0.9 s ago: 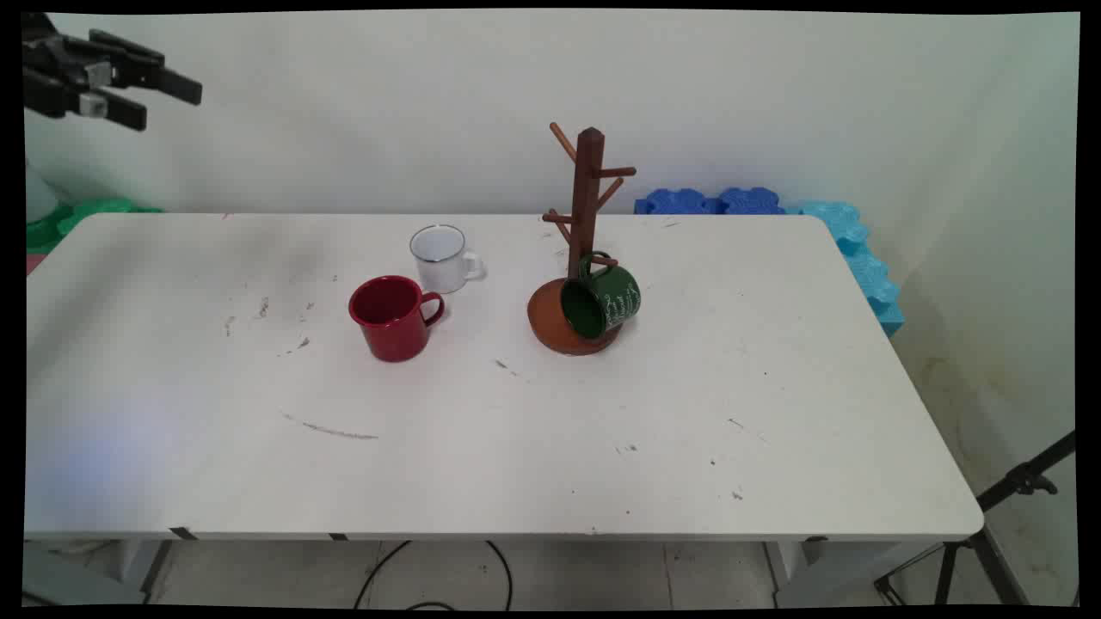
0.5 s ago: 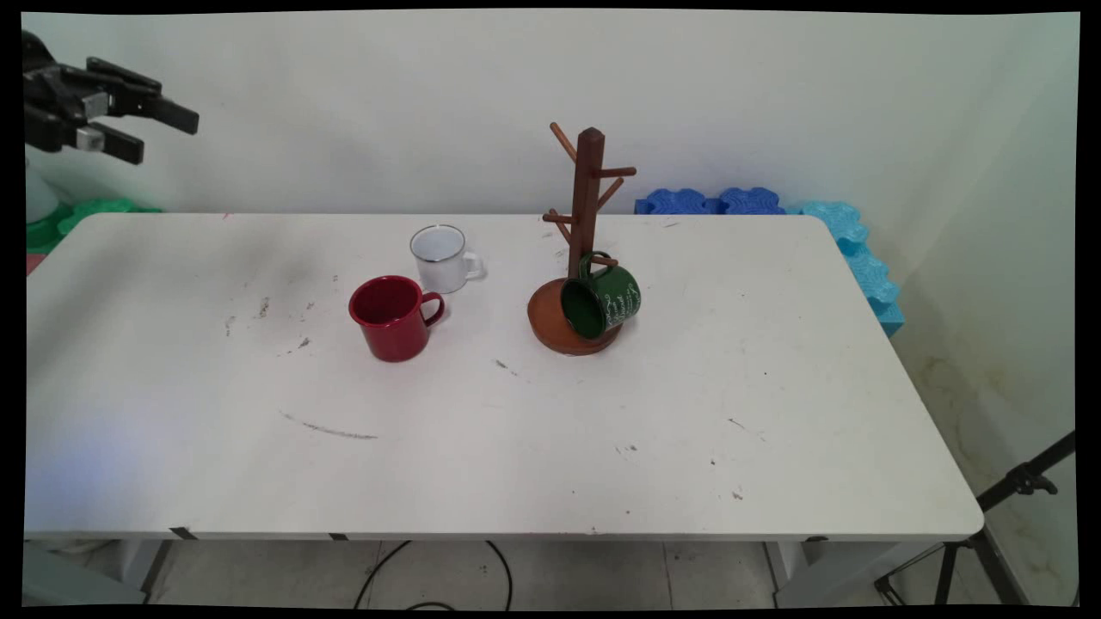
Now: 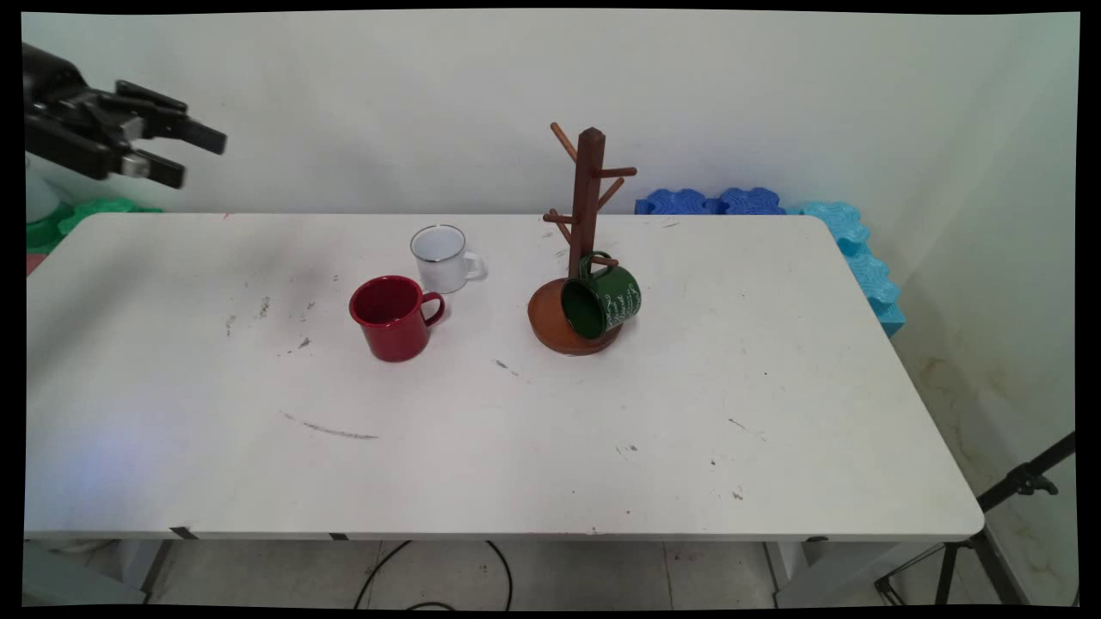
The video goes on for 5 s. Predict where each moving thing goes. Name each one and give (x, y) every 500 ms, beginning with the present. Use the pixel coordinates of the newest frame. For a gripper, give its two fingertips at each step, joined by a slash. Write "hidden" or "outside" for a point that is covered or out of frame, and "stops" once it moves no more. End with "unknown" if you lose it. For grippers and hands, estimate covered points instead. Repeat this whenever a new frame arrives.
robot gripper: (182, 177)/(224, 144) (292, 216)/(311, 178) (399, 260)/(399, 220) (486, 289)/(469, 251) (550, 311)/(520, 279) (583, 319)/(548, 293) (602, 317)/(568, 297) (617, 316)/(583, 297) (626, 316)/(592, 298) (624, 316)/(609, 305) (626, 315)/(619, 309)

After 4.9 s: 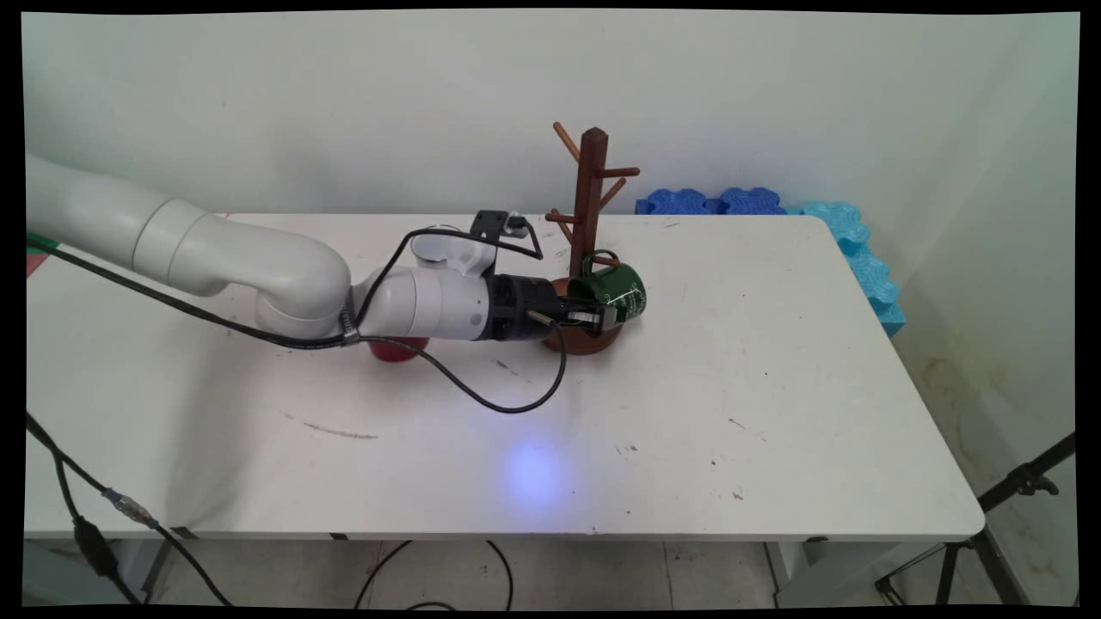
green mug: (607, 297) (617, 294) (623, 296) (627, 299) (599, 292) (562, 284) (508, 286) (453, 293) (402, 321) (364, 339) (343, 356)
robot gripper: (624, 315)/(618, 309) (633, 315)/(626, 309) (638, 318)/(631, 312) (640, 323)/(633, 316) (609, 317)/(603, 310) (568, 310)/(563, 303) (506, 315)/(504, 307) (444, 324)/(445, 315) (386, 350)/(390, 342) (341, 368)/(346, 359) (316, 383)/(323, 374)

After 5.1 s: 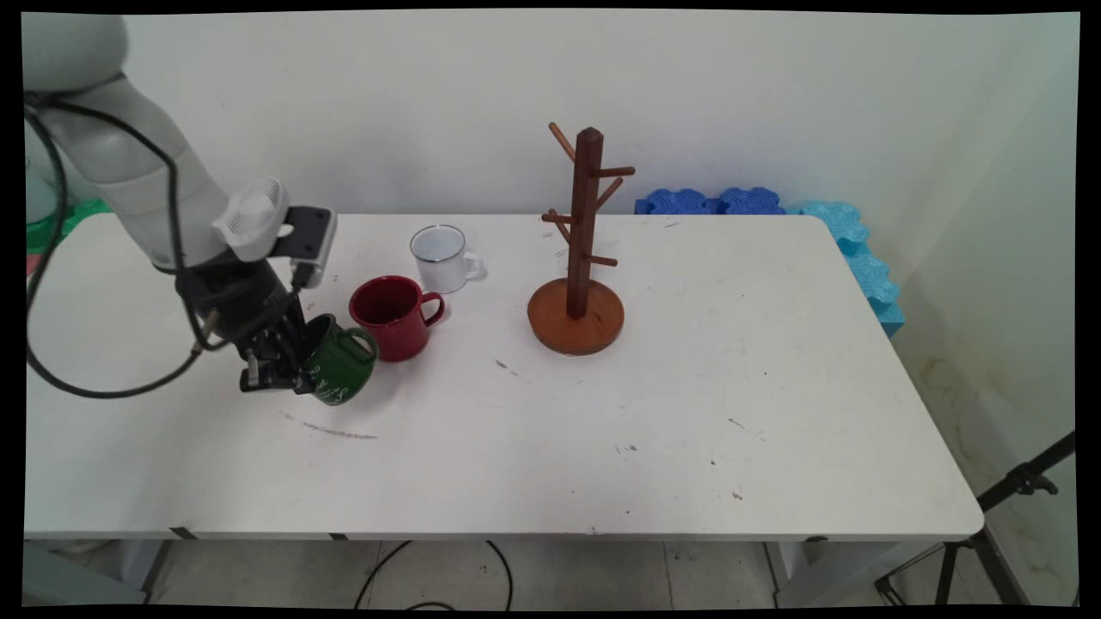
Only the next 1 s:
green mug: (337, 361) (352, 375) (373, 383)
robot gripper: (310, 387)/(317, 378) (328, 401)/(335, 393) (346, 411)/(351, 401)

